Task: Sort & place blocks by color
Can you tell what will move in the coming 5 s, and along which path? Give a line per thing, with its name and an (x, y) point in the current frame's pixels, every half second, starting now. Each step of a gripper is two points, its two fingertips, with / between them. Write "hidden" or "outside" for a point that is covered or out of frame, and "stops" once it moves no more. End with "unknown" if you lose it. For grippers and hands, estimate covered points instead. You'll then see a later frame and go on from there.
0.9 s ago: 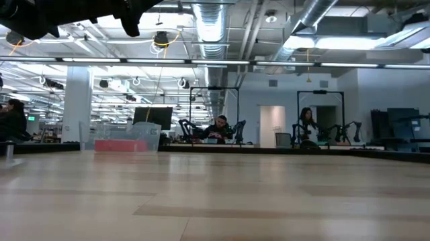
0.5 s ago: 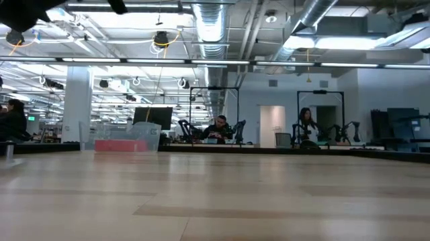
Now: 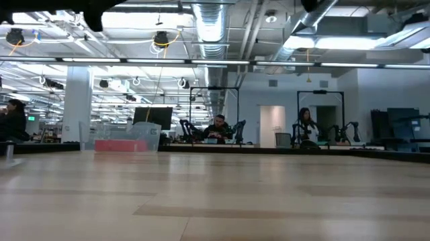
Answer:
robot's left gripper: outside (106, 10)/(103, 5) (106, 14)/(106, 14) (109, 25)/(109, 25) (108, 40)/(108, 40) (99, 42)/(99, 42) (109, 53)/(109, 53) stops
robot's right gripper: outside outside (325, 24)/(325, 24) (333, 41)/(333, 41) (332, 67)/(332, 67) (330, 81)/(329, 82) stops

